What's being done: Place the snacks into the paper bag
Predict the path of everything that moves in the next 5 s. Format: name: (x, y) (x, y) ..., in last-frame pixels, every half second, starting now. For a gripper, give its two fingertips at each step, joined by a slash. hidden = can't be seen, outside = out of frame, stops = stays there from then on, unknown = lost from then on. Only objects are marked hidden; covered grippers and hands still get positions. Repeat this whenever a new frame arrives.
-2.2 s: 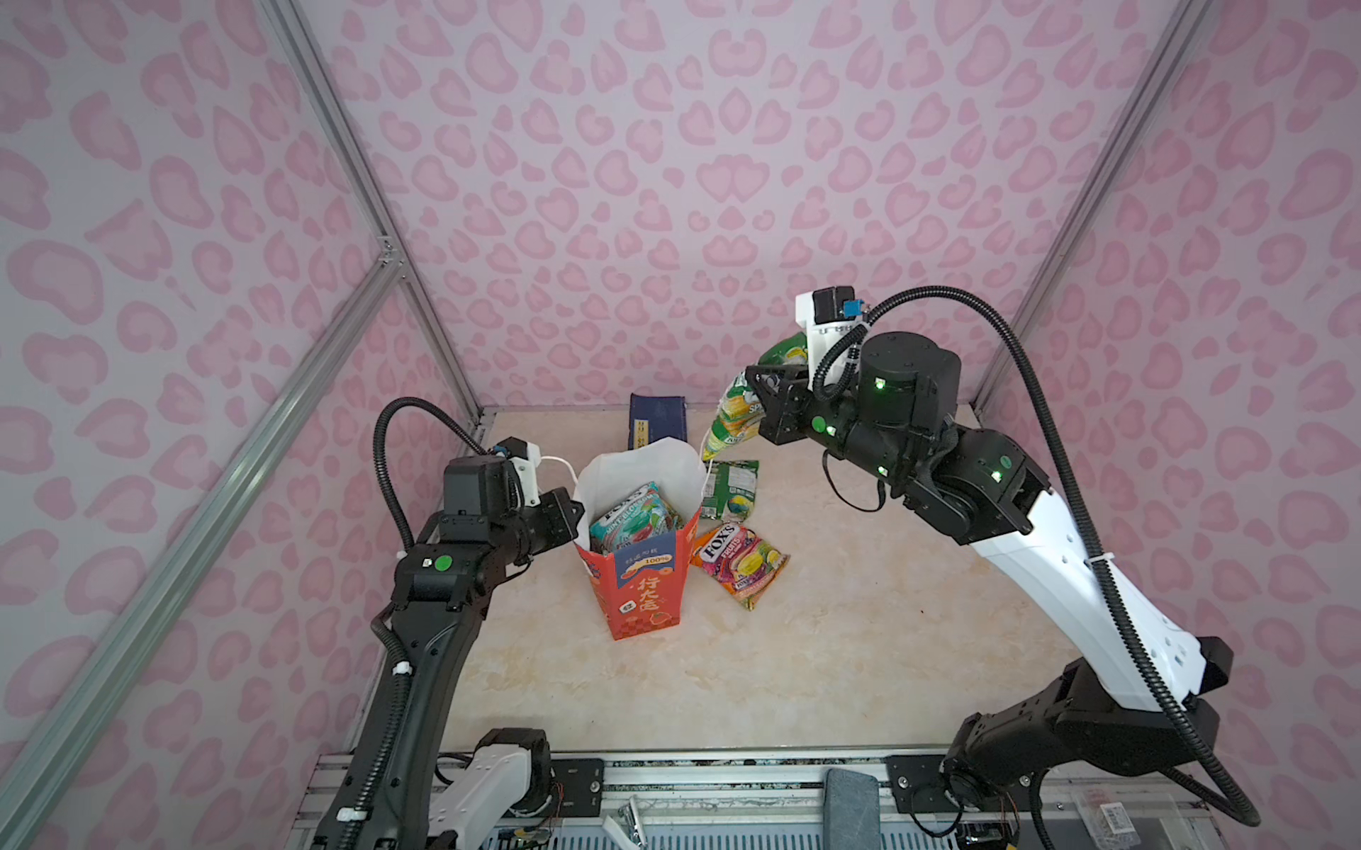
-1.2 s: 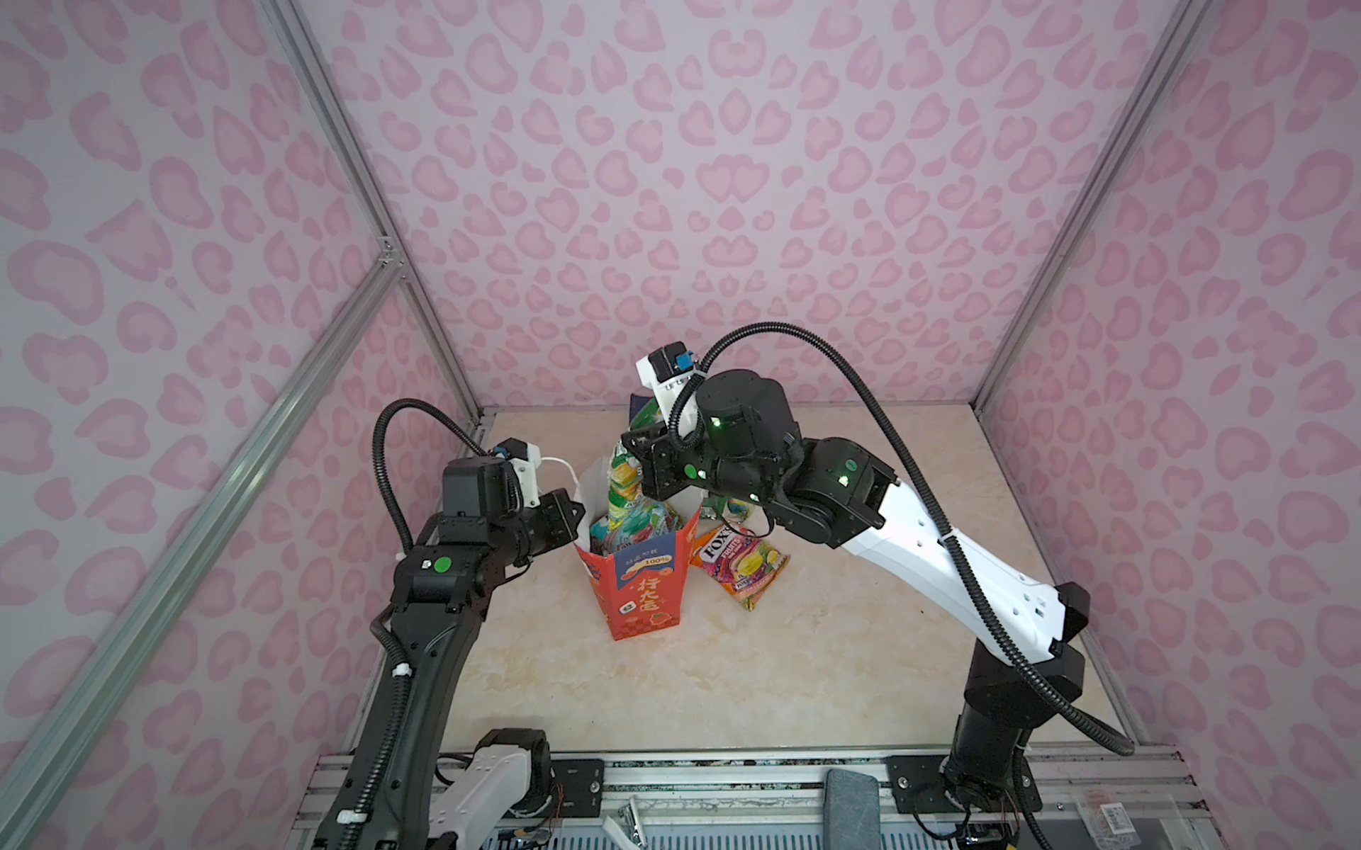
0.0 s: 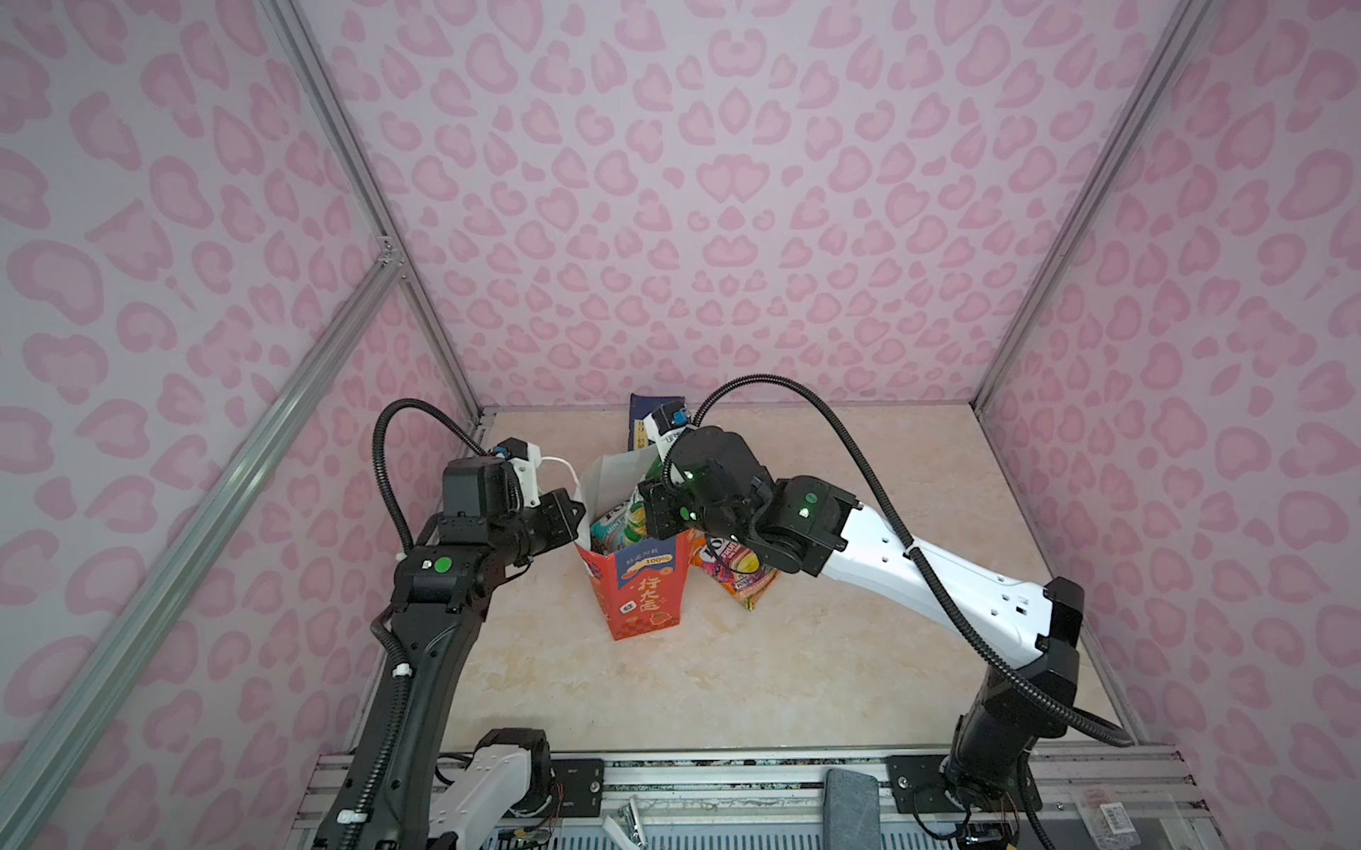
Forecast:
robot's right gripper: (641, 487)/(643, 486) (627, 492)/(629, 492) (618, 486)/(626, 484) (589, 473)/(639, 456) (690, 443)/(751, 422) (678, 451)/(682, 450) (659, 465)/(662, 463) (642, 472)/(688, 450) (746, 468)/(809, 450) (787, 525)/(838, 528) (758, 533)/(803, 543)

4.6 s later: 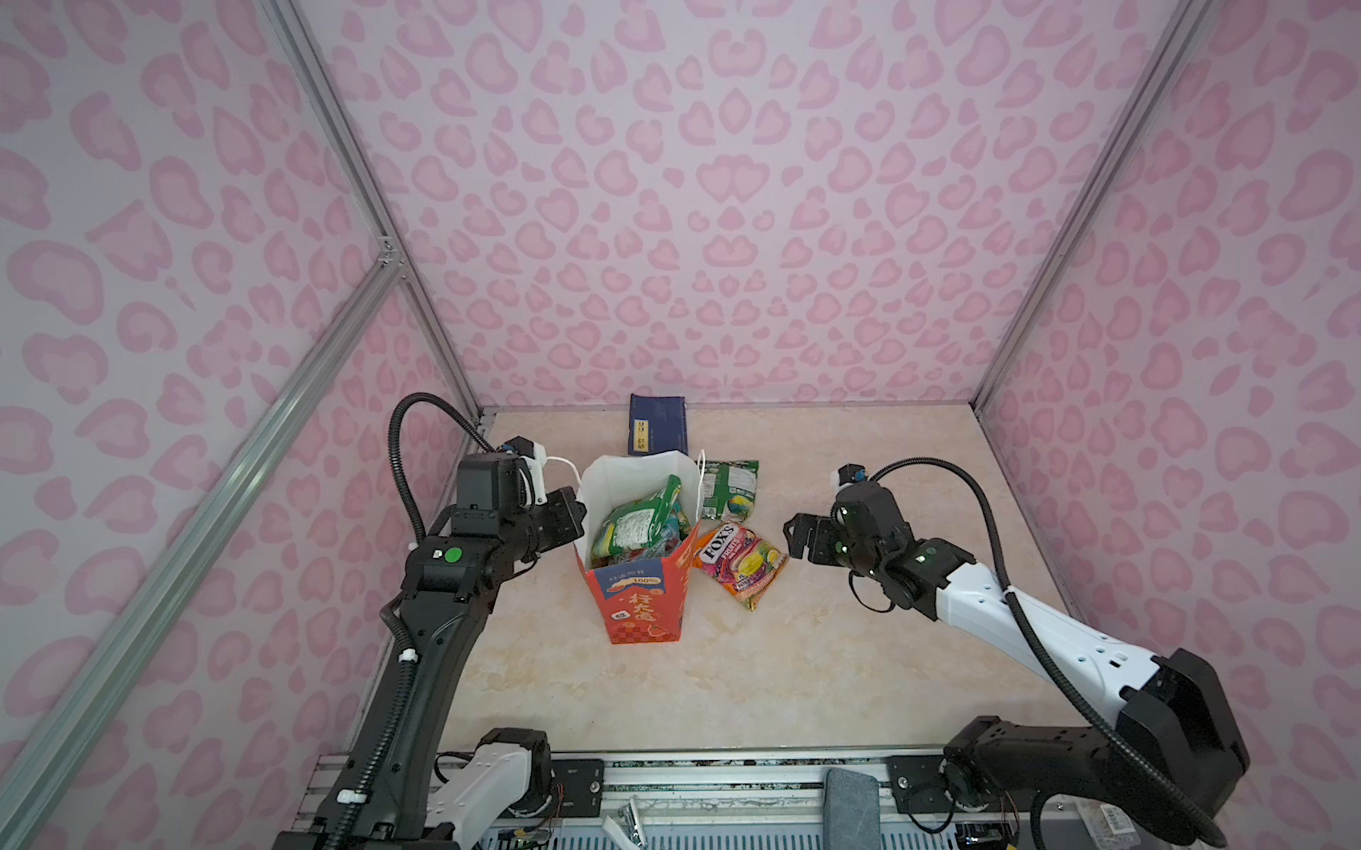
orange and pink Fox's candy bag: (738, 561) (738, 561) (737, 561) (731, 561) (729, 561) (727, 564) (735, 568) (763, 566) (801, 541) (807, 539) (777, 577)
robot's right gripper: (785, 528)/(834, 534) (754, 538)/(798, 548) (742, 541)/(781, 552) (732, 539)/(777, 547) (739, 565)/(782, 565) (754, 568)/(773, 569) (768, 561)/(770, 561) (788, 554)/(790, 554) (827, 525)/(829, 525) (832, 476)/(833, 476) (756, 402)/(758, 402)

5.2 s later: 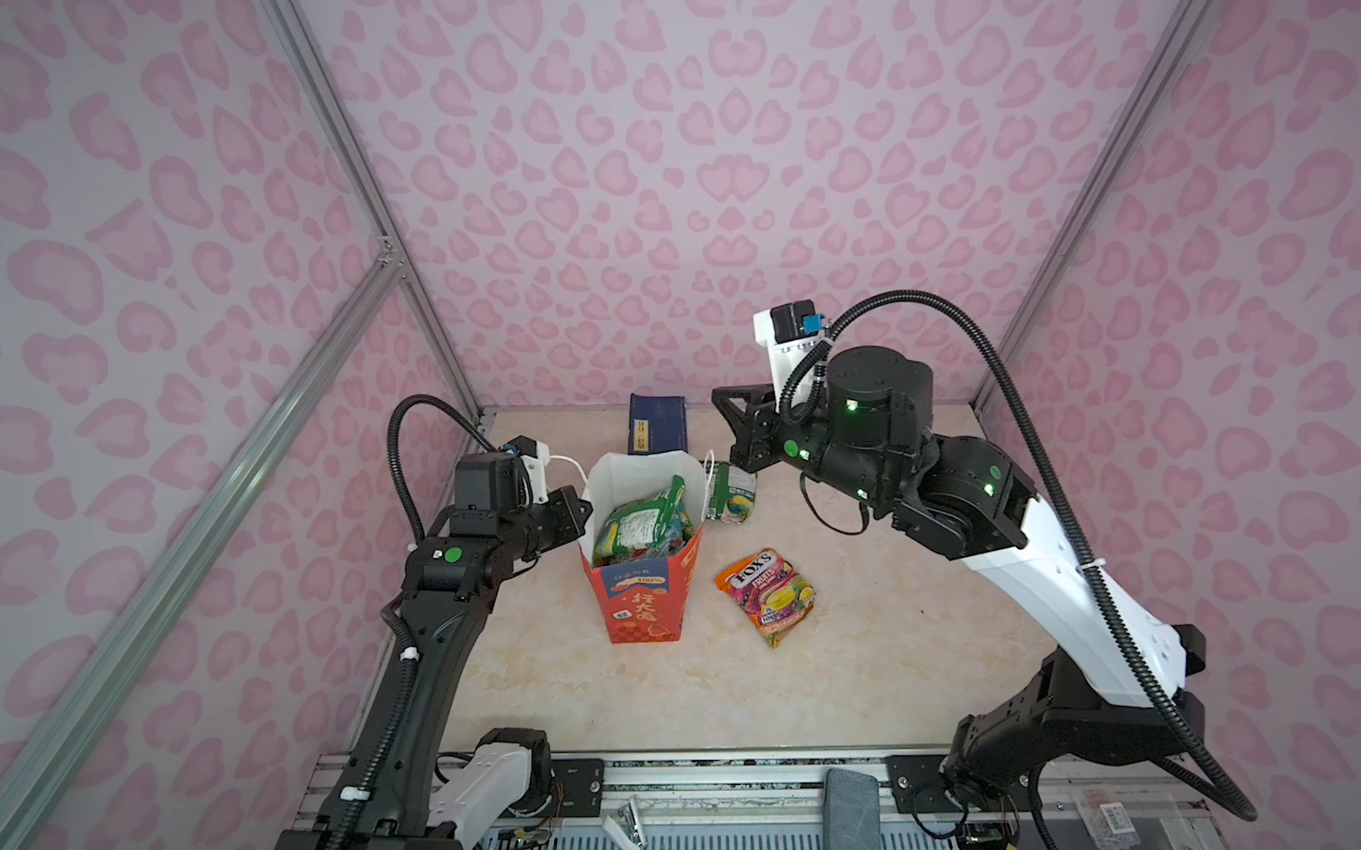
orange and pink Fox's candy bag: (766, 593) (766, 593) (765, 593) (761, 592) (763, 588) (773, 582) (782, 560) (791, 516) (778, 438) (693, 391) (638, 440)
robot's right gripper: (715, 394)/(717, 393) (797, 505)/(855, 506) (806, 582)/(855, 592) (773, 587)/(813, 593) (777, 593)/(789, 594) (790, 584)/(793, 585) (799, 565)/(802, 565) (813, 514)/(816, 515) (804, 440)/(808, 440) (722, 390)/(725, 390) (667, 438)/(671, 437)

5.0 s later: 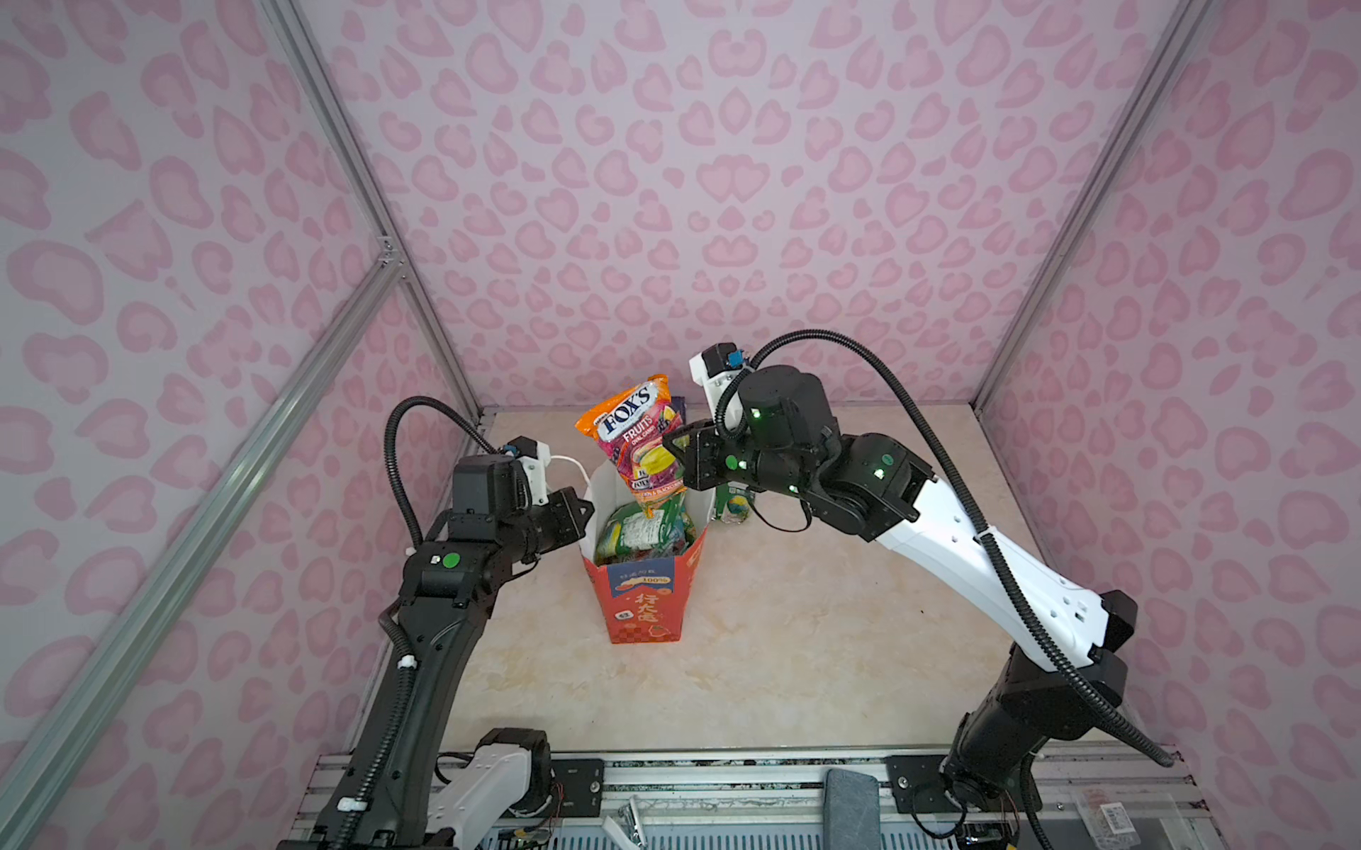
orange and pink Fox's candy bag: (638, 440) (651, 474) (649, 489) (639, 506) (638, 510) (631, 519) (614, 536) stops
robot's right gripper: (667, 438)/(671, 437) (675, 480)/(679, 479) (669, 485)/(673, 485) (656, 506)/(660, 506) (654, 513)/(658, 513) (638, 506)/(669, 508) (615, 463)/(674, 447) (742, 456)/(813, 438) (805, 483)/(861, 488) (766, 482)/(813, 491) (734, 479)/(776, 489)

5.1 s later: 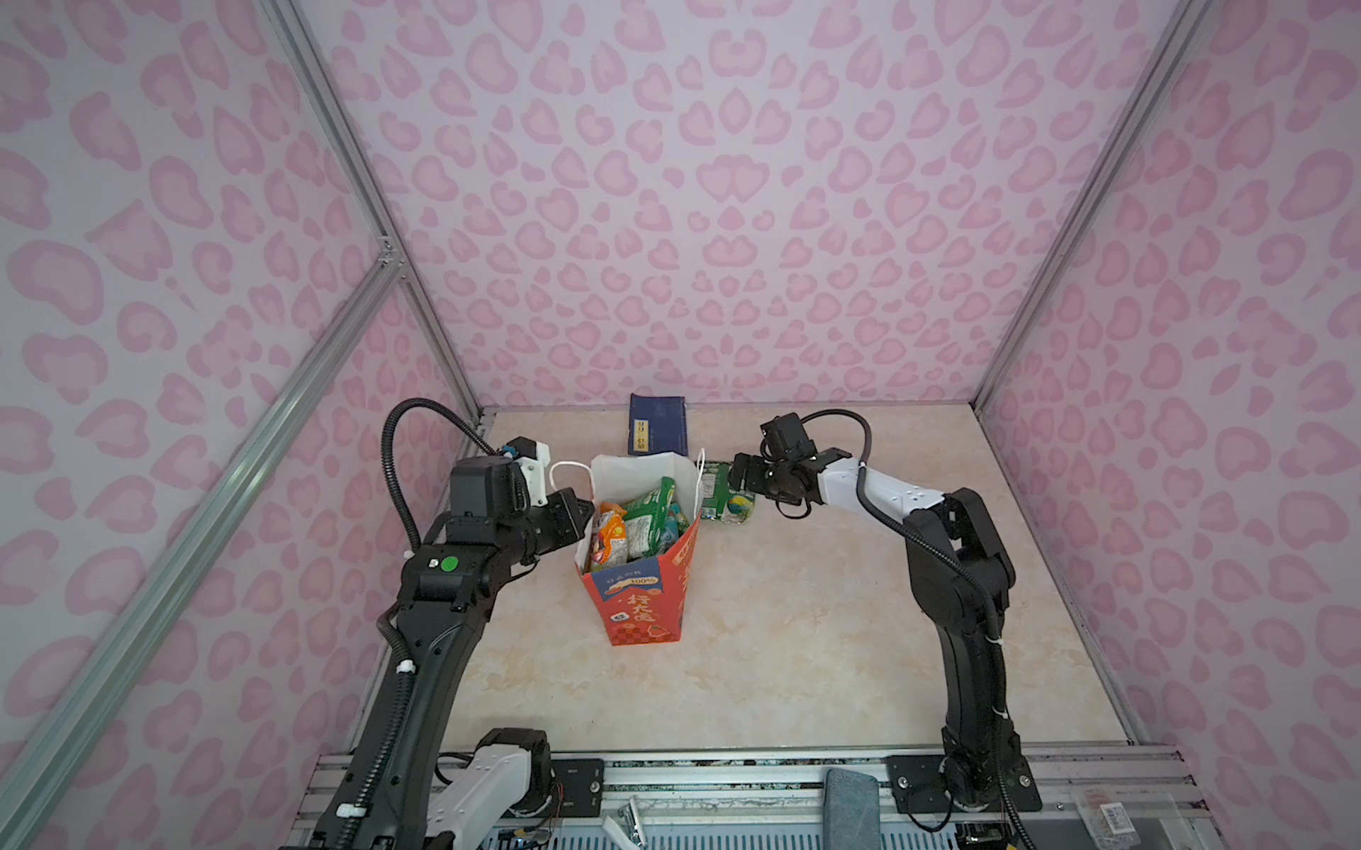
small green snack packet: (727, 491) (723, 491) (725, 495) (742, 505) (767, 514) (788, 510) (787, 473) (739, 434) (634, 422) (617, 456) (624, 470)
robot's right gripper: (729, 477)/(771, 487) (714, 490)/(756, 497) (726, 498)/(749, 502) (750, 509)/(755, 510) (780, 520)/(784, 520) (803, 524)/(807, 524) (803, 484)/(807, 484) (759, 429)/(763, 428) (646, 426)/(651, 425) (626, 461)/(630, 460) (645, 480)/(649, 479)

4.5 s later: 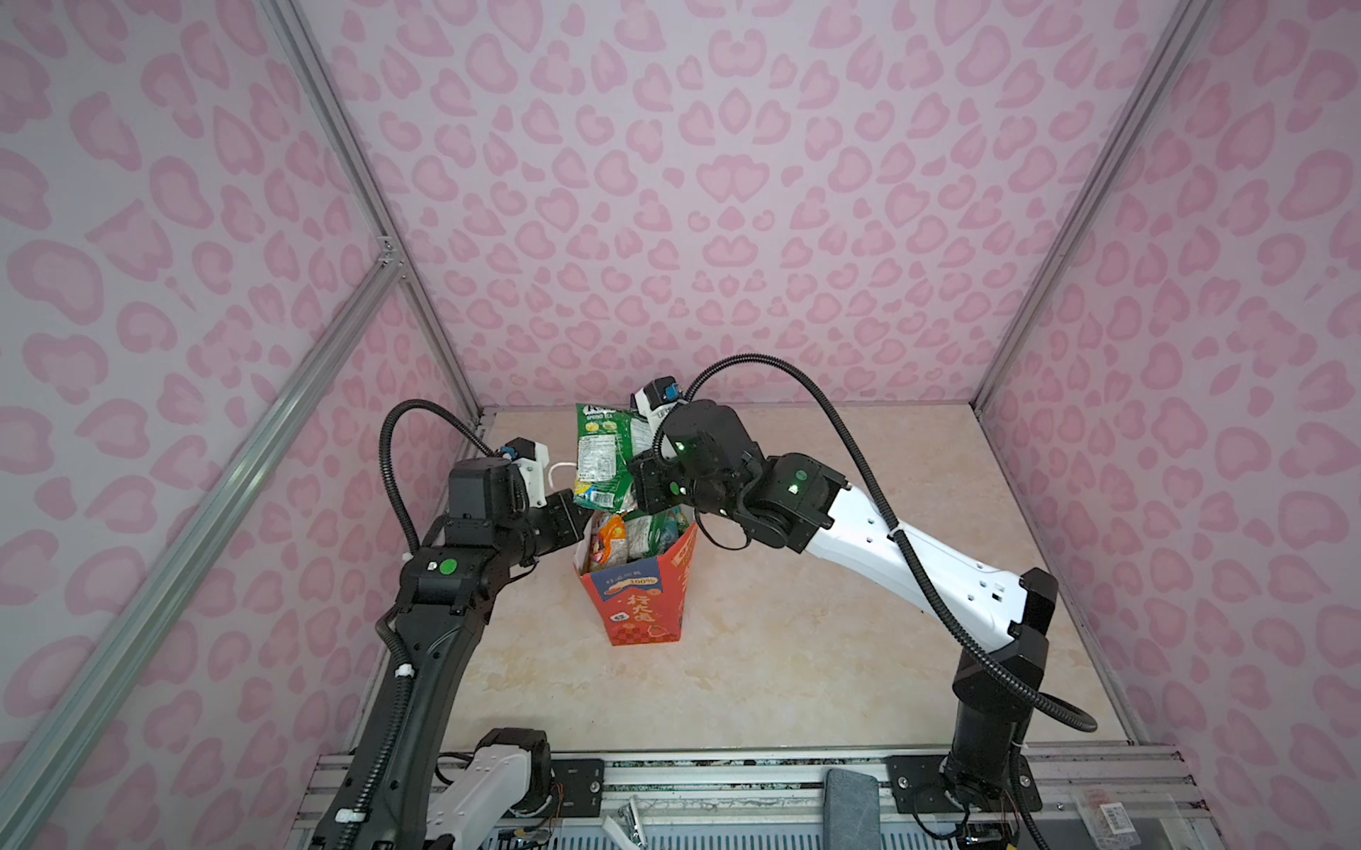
small green snack packet: (617, 459) (624, 471) (632, 482) (638, 497) (638, 506) (640, 510) stops
robot's right gripper: (629, 464)/(633, 462) (646, 480)/(650, 479) (649, 484)/(653, 483) (658, 495)/(662, 494) (646, 491)/(673, 482) (637, 478)/(664, 466) (634, 508)/(657, 498) (615, 504)/(653, 494) (657, 455)/(725, 425) (732, 473)/(795, 452) (680, 483)/(741, 461)

